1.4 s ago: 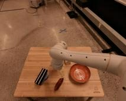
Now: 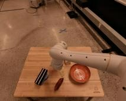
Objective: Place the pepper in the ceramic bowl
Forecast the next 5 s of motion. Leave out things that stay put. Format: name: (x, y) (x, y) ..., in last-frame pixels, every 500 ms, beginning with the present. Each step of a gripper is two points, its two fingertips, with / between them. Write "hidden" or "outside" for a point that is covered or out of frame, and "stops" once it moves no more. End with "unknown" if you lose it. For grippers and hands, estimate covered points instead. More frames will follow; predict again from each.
dark red pepper: (59, 84) (59, 84) (59, 84) (59, 84) (59, 84) (59, 85) (60, 86) (64, 81) (71, 75) (75, 72) (79, 69)
robot's right gripper: (61, 76)/(49, 68) (61, 76)/(49, 68) (62, 78)/(50, 70) (63, 82)/(51, 75) (65, 85)/(54, 78) (63, 86)/(57, 81) (61, 84)/(60, 83) (64, 77)/(64, 77) (73, 71)/(72, 70) (82, 70)/(77, 66) (84, 72)/(75, 63)

